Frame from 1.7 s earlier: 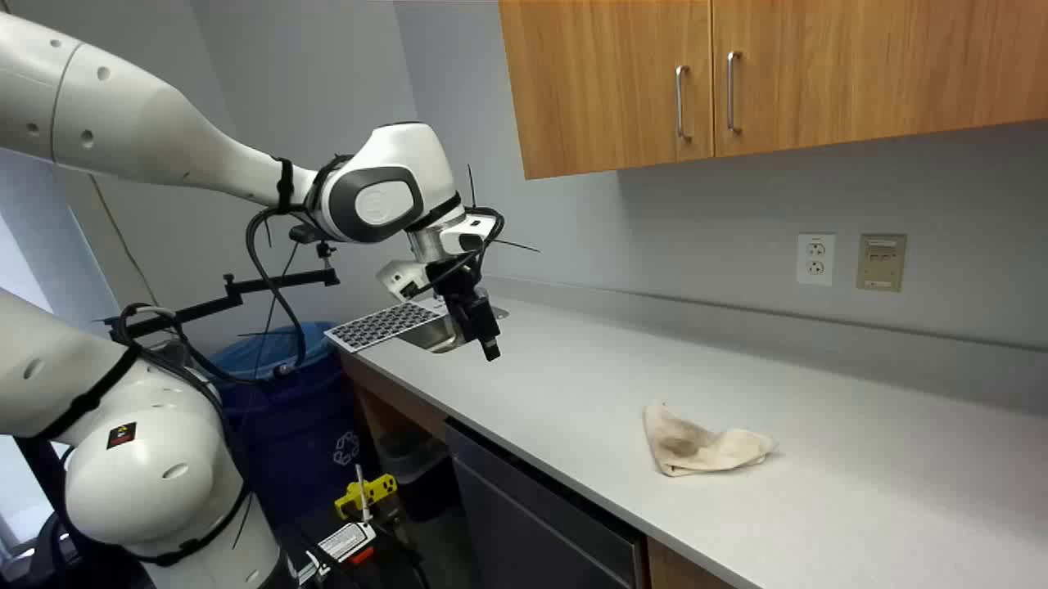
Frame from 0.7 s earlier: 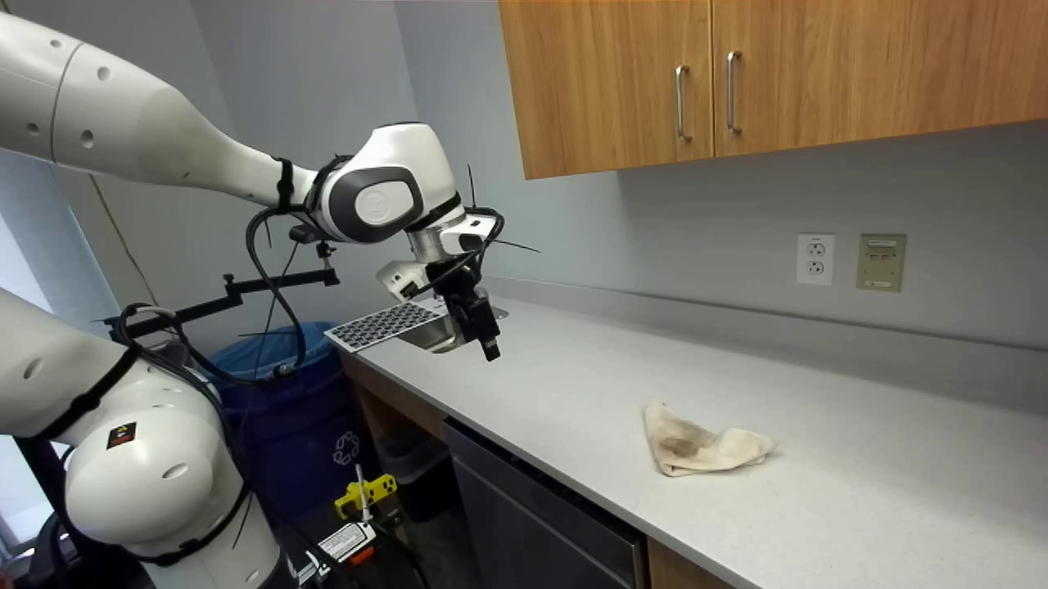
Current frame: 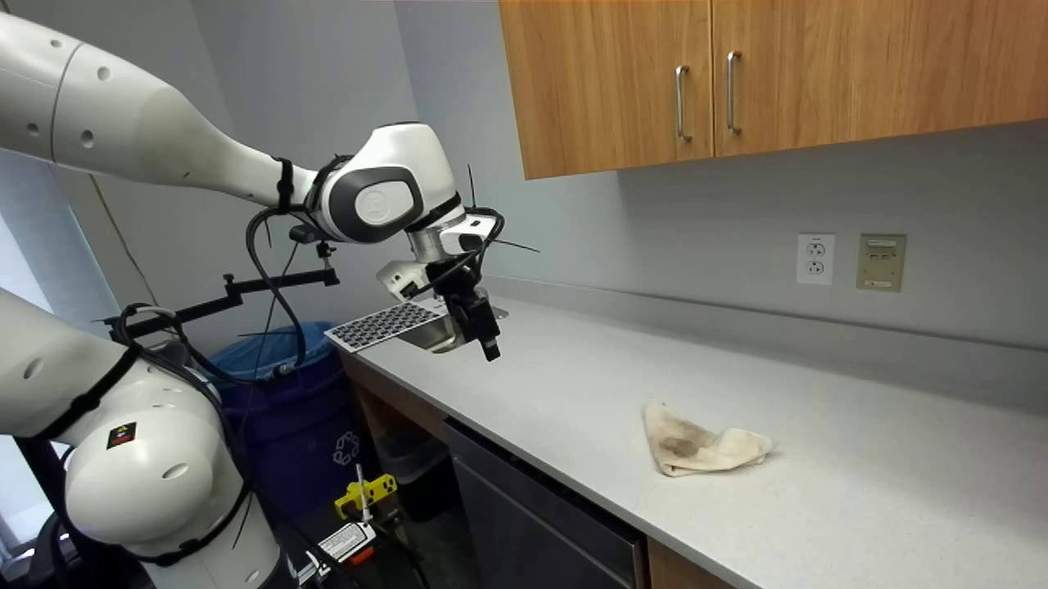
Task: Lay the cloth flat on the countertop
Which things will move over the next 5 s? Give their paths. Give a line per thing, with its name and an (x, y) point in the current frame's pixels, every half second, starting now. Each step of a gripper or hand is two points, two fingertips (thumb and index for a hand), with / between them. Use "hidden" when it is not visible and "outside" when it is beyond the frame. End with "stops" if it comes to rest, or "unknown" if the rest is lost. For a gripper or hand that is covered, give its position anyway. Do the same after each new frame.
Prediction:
gripper: (494, 357)/(473, 340) (495, 358)/(474, 341) (510, 364)/(490, 345) (513, 369)/(493, 350) (562, 374)/(541, 353) (589, 380)/(567, 358) (610, 394)/(589, 371) (663, 403)/(645, 377) (701, 421)/(691, 393) (720, 437)/(718, 408) (734, 453)/(737, 424)

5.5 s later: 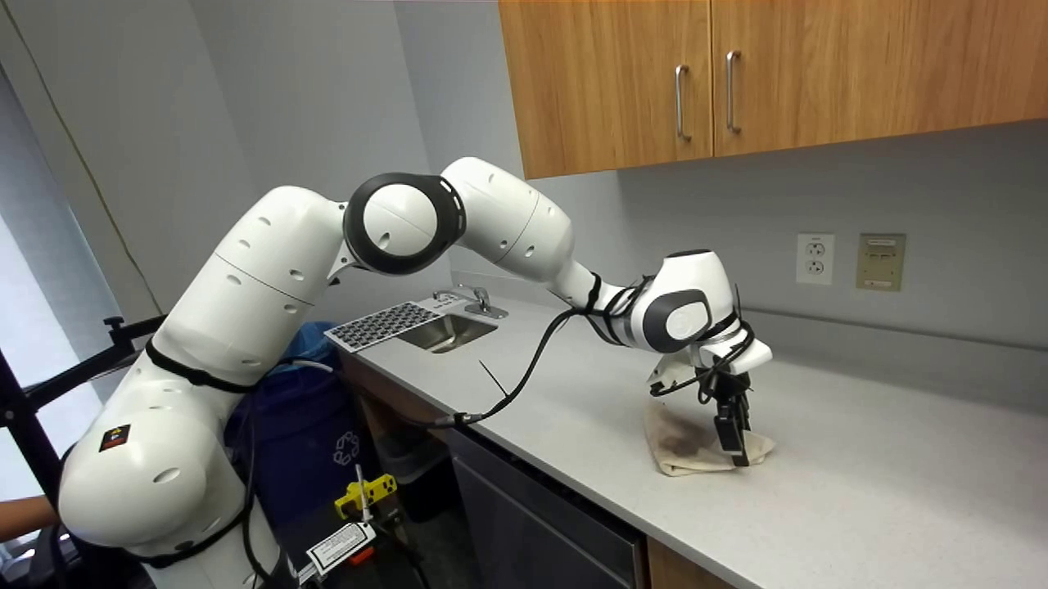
stained beige cloth: (699, 443) (701, 443) (696, 435) (670, 406) (629, 364) (617, 361) (639, 390) (663, 411) (659, 368) (666, 316) (675, 302)
operator's hand: outside outside (36, 353)/(69, 349) (29, 346)/(58, 342) (18, 334)/(41, 330) outside outside outside (35, 310)/(57, 302) (50, 289)/(71, 280) outside
gripper: (743, 465)/(746, 440) (750, 454)/(751, 447) (736, 411)/(736, 411) (684, 336)/(684, 336) (624, 297)/(623, 297) (619, 306)/(618, 306) (662, 361)/(661, 361) (670, 398)/(669, 398) (662, 312)/(662, 312) (665, 241)/(664, 242) (675, 212)/(674, 212)

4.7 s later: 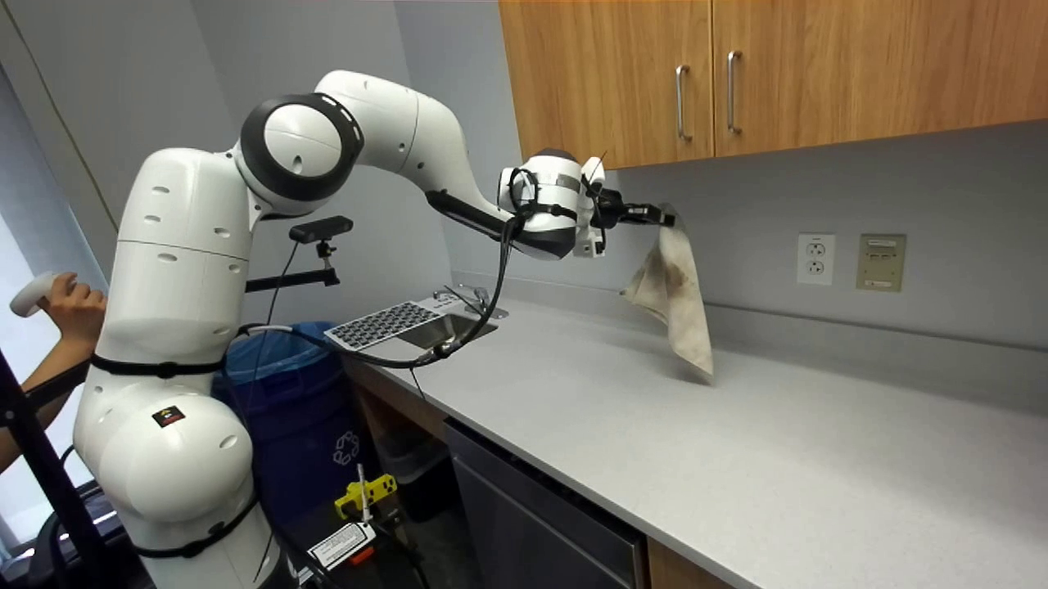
stained beige cloth: (675, 298) (676, 305) (671, 357) (666, 411) (663, 431) (661, 441) stops
operator's hand: (54, 285)/(75, 275) outside outside outside outside (36, 412)/(61, 412) (61, 412)/(87, 417) outside (39, 420)/(67, 424) (50, 414)/(79, 415) (49, 425)/(76, 433)
gripper: (671, 221)/(670, 221) (676, 232)/(676, 232) (679, 321)/(678, 321) (654, 384)/(652, 384) (633, 418)/(622, 415) (621, 415)/(605, 403) (606, 423)/(588, 405) (612, 418)/(596, 399) (615, 427)/(605, 404) (615, 438)/(618, 409) (611, 438)/(618, 411)

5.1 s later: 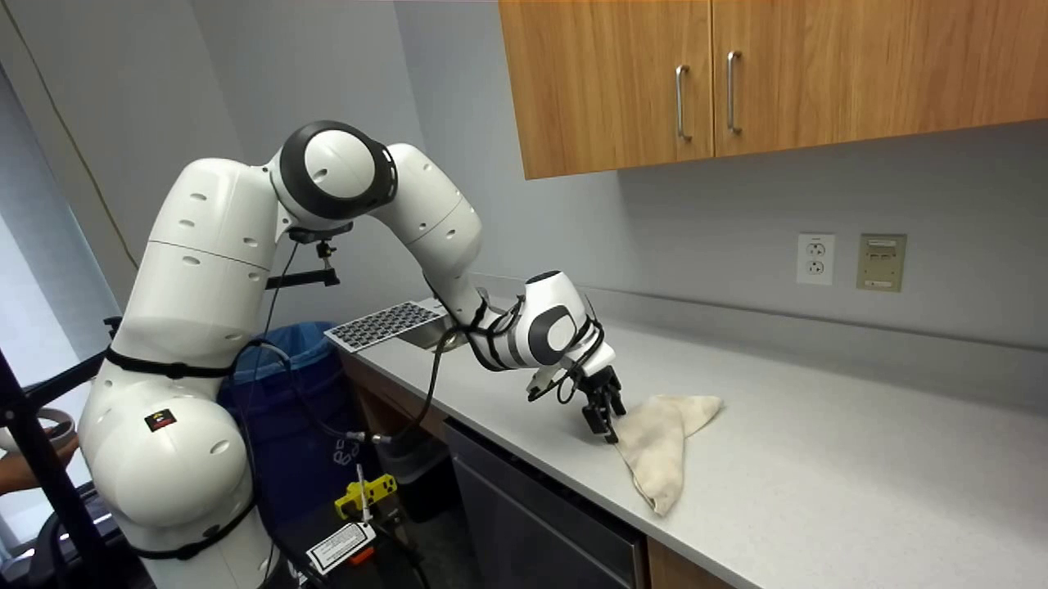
stained beige cloth: (660, 445) (662, 445) (665, 445) (667, 446) (672, 454) (690, 469) (713, 473) stops
operator's hand: (49, 427)/(75, 435) (42, 415)/(69, 424) (35, 404)/(62, 412) (33, 414)/(60, 426) (37, 442)/(62, 456) (41, 468)/(63, 480) (30, 459)/(53, 471) (31, 422)/(59, 429) (32, 401)/(60, 403) (18, 389)/(43, 388) (7, 378)/(28, 375)
gripper: (613, 440)/(620, 414) (630, 440)/(633, 431) (633, 434)/(633, 431) (643, 418)/(643, 416) (689, 427)/(689, 425) (727, 423)/(727, 421) (746, 446)/(748, 431) (715, 437)/(719, 415) (682, 411)/(680, 386) (652, 409)/(643, 383) (648, 411)/(638, 385)

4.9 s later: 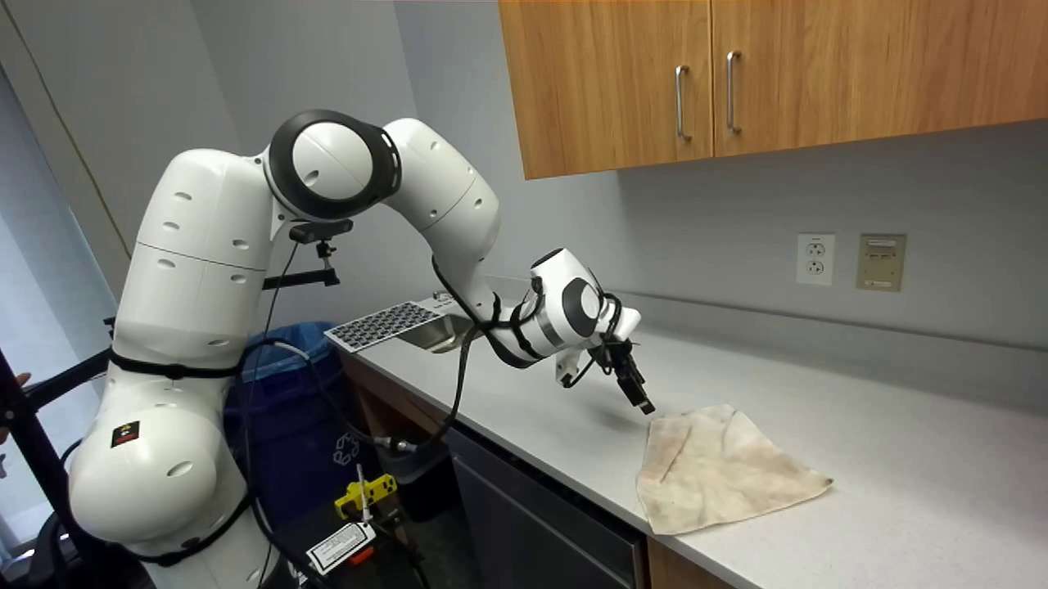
operator's hand: (7, 378)/(28, 375) outside outside (4, 429)/(20, 439) (36, 406)/(67, 399) (39, 404)/(70, 396) (38, 409)/(69, 404) (36, 411)/(66, 406) (36, 408)/(68, 402) (32, 408)/(63, 405) (22, 411)/(49, 414)
gripper: (649, 410)/(640, 384) (638, 420)/(617, 400) (657, 416)/(628, 402) (664, 421)/(635, 408) (673, 433)/(640, 423) (681, 436)/(646, 428) (685, 432)/(649, 427) (692, 432)/(656, 429) (703, 432)/(665, 433) (702, 429)/(664, 431) (706, 423)/(669, 427)

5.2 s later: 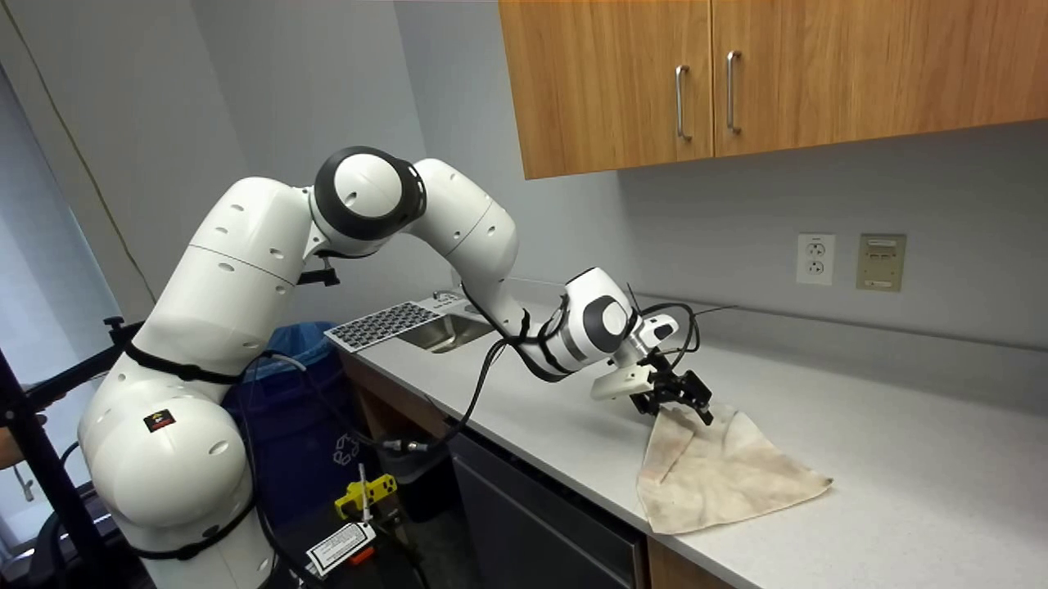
operator's hand: (18, 412)/(44, 417) (9, 392)/(32, 387) (16, 378)/(44, 381) (12, 384)/(37, 383) outside outside outside outside outside outside outside
gripper: (708, 421)/(670, 426) (710, 419)/(672, 425) (715, 417)/(676, 425) (712, 421)/(673, 429) (712, 424)/(673, 433) (711, 424)/(672, 434) (708, 426)/(674, 435) (698, 434)/(686, 436) (693, 435)/(691, 435) (701, 434)/(677, 439) (700, 429)/(662, 438)

